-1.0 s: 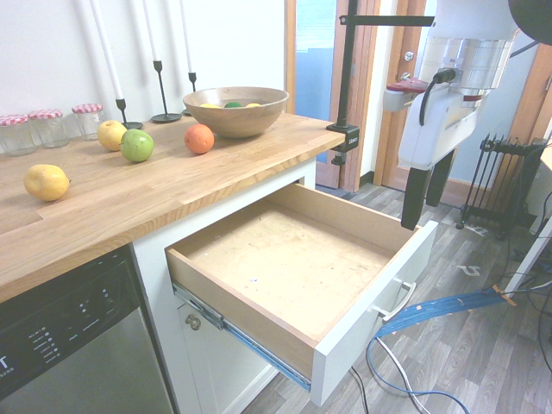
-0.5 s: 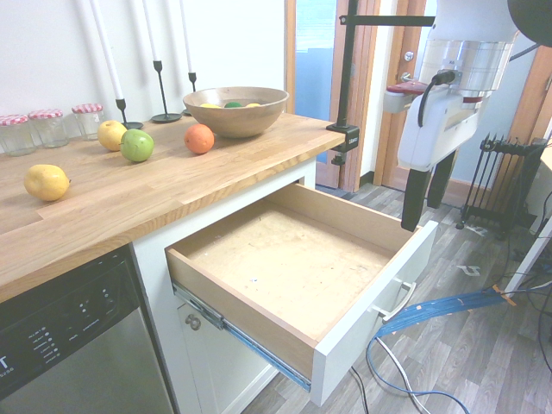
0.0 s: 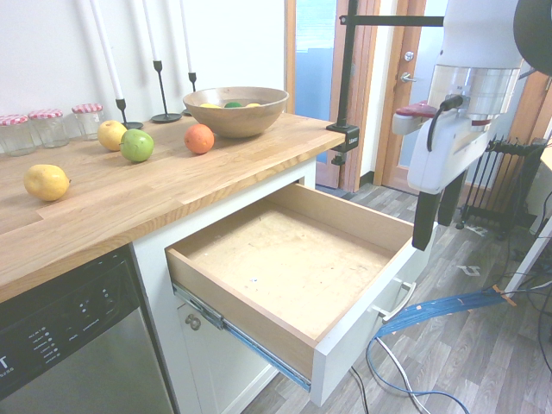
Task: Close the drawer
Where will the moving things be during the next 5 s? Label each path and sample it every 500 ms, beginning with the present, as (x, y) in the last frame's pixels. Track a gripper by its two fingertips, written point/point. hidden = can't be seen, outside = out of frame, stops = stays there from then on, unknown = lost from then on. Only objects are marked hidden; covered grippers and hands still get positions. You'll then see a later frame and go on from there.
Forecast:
white wooden drawer: (301, 274) (301, 274) (301, 274) (301, 274) (301, 274) (301, 274) (301, 274) (300, 274) (298, 273) (289, 268) (275, 260)
robot gripper: (419, 248)/(444, 224) (421, 285)/(446, 260) (422, 318)/(447, 292) (420, 336)/(442, 309) (410, 330)/(432, 305) (401, 329)/(423, 304) (404, 323)/(418, 308) (407, 318)/(414, 311) (406, 316)/(412, 311) (393, 309)/(398, 305) (373, 297)/(378, 293)

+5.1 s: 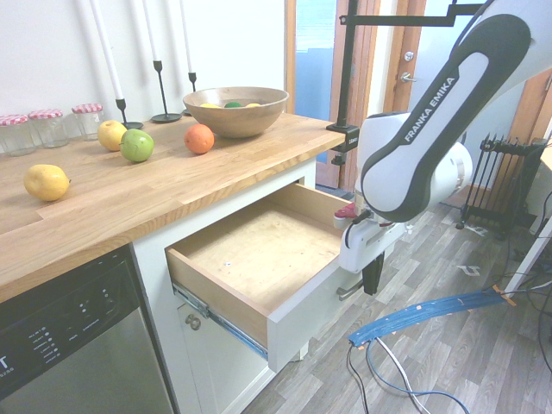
white wooden drawer: (272, 259) (253, 248) (238, 241) (225, 234) (218, 229) stops
robot gripper: (368, 294)/(373, 291) (346, 275)/(350, 273) (319, 264)/(324, 262) (300, 255)/(304, 253) (290, 249)/(294, 246) (287, 248)/(292, 246) (283, 249)/(293, 244) (278, 250)/(295, 241) (273, 252)/(298, 238) (302, 261)/(330, 244) (355, 277)/(383, 256)

